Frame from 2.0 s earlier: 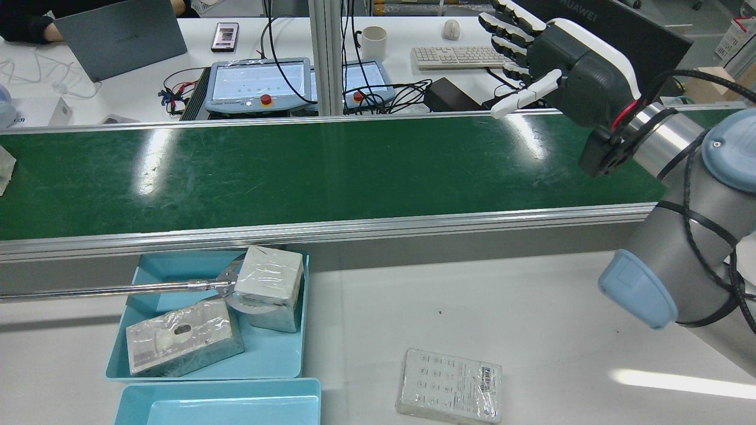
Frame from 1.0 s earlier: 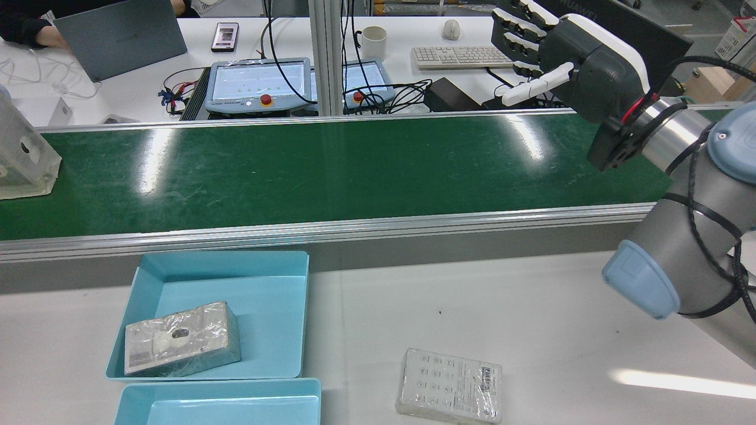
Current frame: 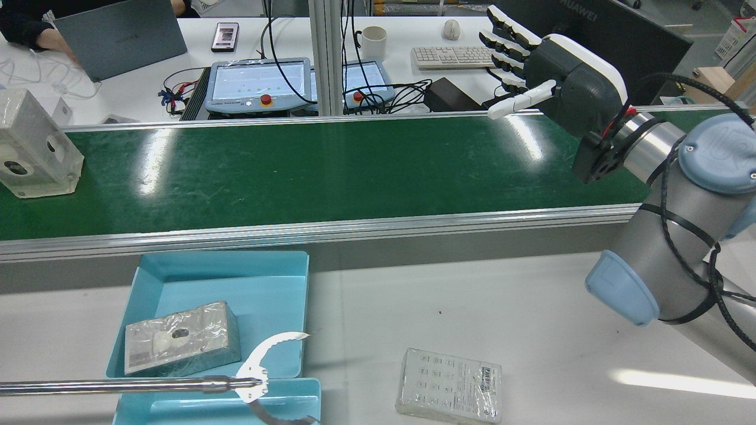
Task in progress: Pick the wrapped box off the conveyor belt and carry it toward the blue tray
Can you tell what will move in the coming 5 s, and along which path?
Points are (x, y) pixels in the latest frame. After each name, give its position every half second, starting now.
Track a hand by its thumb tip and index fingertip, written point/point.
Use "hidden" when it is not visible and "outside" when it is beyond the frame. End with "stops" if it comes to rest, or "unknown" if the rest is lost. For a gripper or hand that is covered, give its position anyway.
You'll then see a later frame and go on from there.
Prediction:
plastic-wrapped white box: (28, 142) (46, 140) (64, 139) (83, 138) (106, 139) (131, 138) (149, 138) (164, 137) (181, 136) (200, 134) (218, 134)
plastic-wrapped grey box: (182, 340) (182, 340) (182, 340) (182, 340) (184, 338) (191, 326) hidden hidden hidden hidden hidden
five-fingered robot hand: (489, 113)/(489, 8) (493, 110)/(490, 9) (497, 106)/(492, 9) (498, 102)/(492, 10) (490, 98)/(487, 14) (489, 98)/(485, 13) (495, 91)/(484, 10) (496, 93)/(484, 13) (494, 95)/(481, 17) (488, 100)/(478, 26) (486, 98)/(478, 23)

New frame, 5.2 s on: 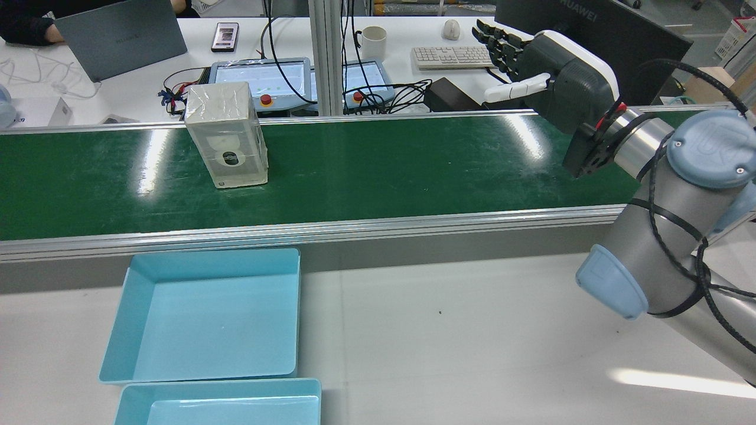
plastic-wrapped white box: (227, 133) (254, 133) (271, 133) (285, 132) (306, 131) (321, 130) (347, 129) (360, 129) (378, 128) (396, 127) (412, 126)
five-fingered robot hand: (486, 97)/(477, 21) (478, 98)/(474, 24) (476, 101)/(472, 27) (475, 104)/(470, 29) (456, 111)/(453, 42) (443, 118)/(441, 50) (427, 126)/(426, 55) (419, 129)/(418, 59) (415, 133)/(416, 67) (411, 138)/(414, 75) (408, 140)/(413, 82)

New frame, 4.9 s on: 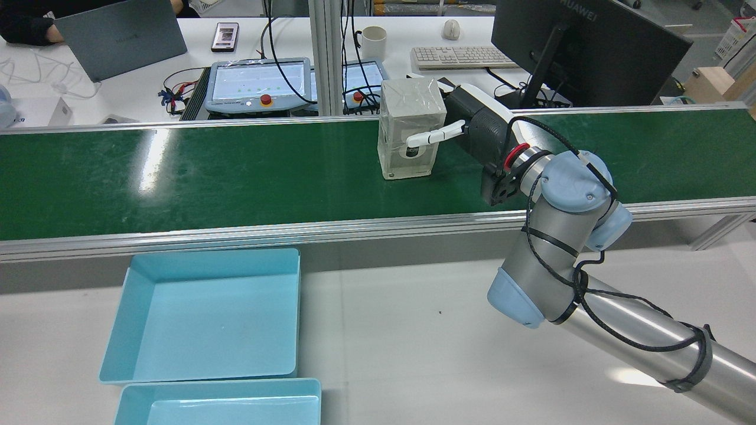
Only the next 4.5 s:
plastic-wrapped white box: (411, 126) (417, 127) (415, 129) (363, 155) (308, 188) (245, 249) (207, 304) (196, 325) (188, 335) (180, 344)
five-fingered robot hand: (408, 142)/(412, 81) (412, 132)/(417, 85) (416, 97)/(415, 64) (372, 112)/(367, 78) (315, 145)/(312, 104) (240, 233)/(252, 168) (193, 318)/(218, 228) (190, 334)/(218, 223) (199, 319)/(224, 185) (207, 304)/(231, 146)

